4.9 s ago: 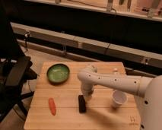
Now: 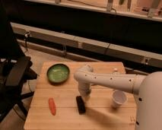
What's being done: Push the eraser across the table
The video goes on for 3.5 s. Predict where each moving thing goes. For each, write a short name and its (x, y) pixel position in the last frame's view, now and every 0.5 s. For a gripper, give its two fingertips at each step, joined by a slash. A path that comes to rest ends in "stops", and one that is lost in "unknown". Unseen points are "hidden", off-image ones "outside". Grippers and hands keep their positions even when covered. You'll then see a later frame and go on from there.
black eraser: (81, 105) (81, 105) (80, 105) (79, 106) (78, 107) (75, 109) (70, 114) (66, 119)
robot's right gripper: (86, 101)/(85, 100) (85, 101)/(85, 101) (85, 102)/(84, 101) (83, 102)/(82, 102) (81, 103)/(80, 103) (79, 104)/(79, 104) (77, 107)/(77, 106) (68, 117)/(67, 116)

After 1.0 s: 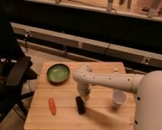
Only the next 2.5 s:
black eraser: (80, 105) (79, 106) (78, 107) (75, 109) (70, 114) (66, 119)
robot's right gripper: (85, 102)/(84, 101) (83, 102)/(82, 102) (81, 103)/(80, 103) (79, 104)/(79, 104) (77, 107)/(77, 106) (68, 117)/(67, 116)

